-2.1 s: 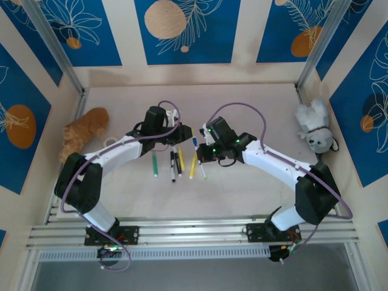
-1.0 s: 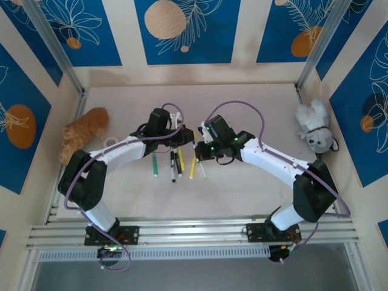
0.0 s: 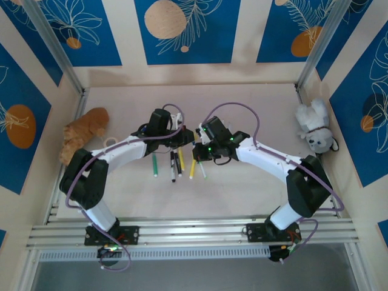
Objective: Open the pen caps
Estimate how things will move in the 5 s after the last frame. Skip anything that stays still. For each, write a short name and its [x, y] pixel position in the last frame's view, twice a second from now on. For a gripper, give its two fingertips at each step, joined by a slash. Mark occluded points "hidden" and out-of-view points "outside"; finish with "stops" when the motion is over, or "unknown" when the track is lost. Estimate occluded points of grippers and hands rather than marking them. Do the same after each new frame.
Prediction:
white pen with blue tip: [195, 151] [193, 169] [214, 155] [215, 141] [216, 127] [217, 129] [217, 130] [217, 131] [217, 131] hidden hidden
blue pen cap: [193, 141] [185, 129] [178, 127] [176, 129] [174, 130] [174, 131] [170, 131] [163, 130] [157, 128] stops
robot's left gripper: [196, 139]/[196, 139] [187, 126]/[187, 126] [179, 125]/[180, 125] [176, 128]/[177, 128] [175, 128]/[176, 128] [175, 128]/[176, 128] [165, 122]/[165, 122] [156, 129]/[157, 129] [156, 128]/[156, 128] stops
robot's right gripper: [194, 156]/[195, 155] [192, 173]/[192, 173] [212, 159]/[213, 159] [217, 138]/[217, 138] [216, 131]/[217, 131] [217, 132]/[221, 131] [216, 130]/[221, 130] [211, 127]/[217, 127] [211, 129]/[217, 128] stops

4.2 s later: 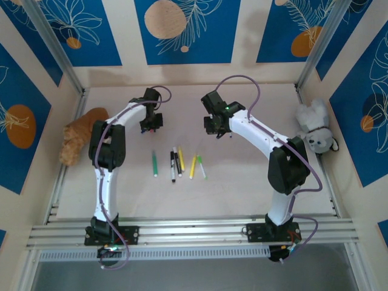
white pen with green tip: [202, 169] [202, 169] [202, 169] [202, 169] [202, 169] [202, 169] [202, 169] [202, 164] [202, 159] [202, 156] [200, 155]
light green pen cap: [199, 159] [199, 159] [199, 159] [199, 159] hidden hidden hidden hidden hidden [200, 146] [198, 146]
robot's left gripper: [156, 128]/[156, 128] [154, 126]/[156, 126] [154, 126]/[156, 126] [153, 125]/[157, 125] [151, 109]/[170, 105] [165, 124]/[181, 118] [167, 130]/[184, 125] [166, 137]/[182, 132] [172, 140]/[187, 136] [190, 144]/[199, 142] [197, 143]/[201, 141]
robot's right gripper: [211, 129]/[217, 128] [211, 130]/[216, 130] [211, 131]/[216, 130] [211, 135]/[216, 134] [203, 161]/[210, 159] [202, 170]/[207, 168] [202, 174]/[207, 173] [204, 173]/[204, 173] [208, 168]/[208, 167] [204, 163]/[204, 163] [201, 162]/[202, 162]

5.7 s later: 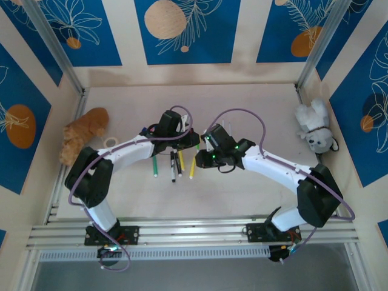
white pen with green tip: [199, 154] [200, 154] [200, 157] [201, 166] [204, 168] [218, 148] [219, 135] [211, 128] [211, 130] [213, 133] [214, 133]
robot's left gripper: [200, 141]/[201, 141] [201, 143]/[201, 143] [200, 144]/[204, 143] [202, 144]/[202, 144] [193, 136]/[193, 135] [191, 136]/[191, 136] [182, 137]/[183, 137] [180, 136]/[181, 136] [179, 139]/[180, 139] stops
robot's right gripper: [198, 161]/[203, 161] [199, 161]/[200, 161] [200, 158]/[200, 158] [199, 160]/[199, 160] [204, 173]/[205, 173] [222, 157]/[223, 158] [224, 130]/[224, 130] [213, 129]/[213, 129] [211, 135]/[211, 135] [212, 135]/[215, 135] [213, 135]/[216, 135]

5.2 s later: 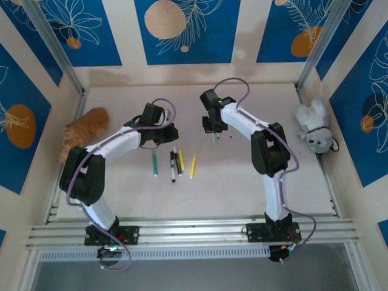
robot's left gripper: [176, 137]/[177, 136] [165, 124]/[166, 124] [158, 124]/[159, 124] [156, 126]/[158, 126] [155, 127]/[158, 127] [152, 129]/[161, 128] [149, 113]/[168, 108] [161, 134]/[180, 131] [161, 141]/[179, 138] [156, 142]/[175, 139] [152, 142]/[171, 138]
robot's right gripper: [210, 131]/[214, 131] [202, 130]/[206, 130] [204, 134]/[208, 134] [204, 134]/[209, 134] [205, 135]/[209, 135] [206, 138]/[210, 137] [203, 148]/[208, 147] [199, 163]/[205, 162] [192, 168]/[198, 167] [191, 170]/[199, 169] [190, 173]/[197, 171]

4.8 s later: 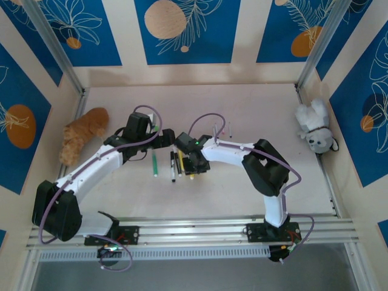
yellow marker: [193, 167] [195, 167] [197, 167] [199, 155] [194, 157] [190, 156] [190, 156] stops
robot's left gripper: [153, 140]/[172, 137] [152, 142]/[170, 138] [155, 143]/[173, 139] [164, 147]/[180, 143] [178, 143]/[192, 139] [189, 141]/[192, 140] stops
robot's right gripper: [190, 172]/[198, 170] [192, 172]/[197, 172] [195, 172]/[197, 171] [199, 161]/[201, 161] [194, 165]/[196, 165] [191, 164]/[193, 164] [191, 164]/[193, 164] [190, 164]/[191, 164] stops

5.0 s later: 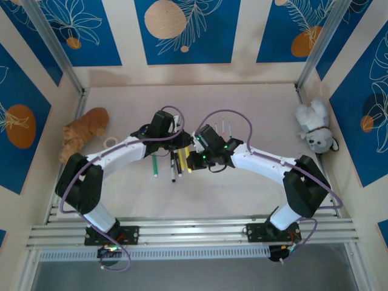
yellow marker: [187, 157] [188, 172] [204, 160] [229, 130] [233, 130] [236, 130] [236, 132] stops
robot's left gripper: [189, 142]/[191, 141] [181, 129]/[183, 129] [179, 129]/[181, 129] [170, 132]/[172, 132] [169, 132]/[170, 131] [168, 133]/[170, 132] [168, 135]/[170, 134] [167, 130]/[169, 130] [161, 124]/[163, 124] stops
robot's right gripper: [188, 165]/[189, 164] [187, 188]/[188, 188] [206, 168]/[207, 168] [228, 137]/[229, 137] [234, 135]/[235, 135] [236, 135]/[238, 135] [235, 138]/[238, 138] [232, 137]/[238, 137] [221, 131]/[227, 131] [216, 134]/[221, 134] [207, 141]/[213, 140]

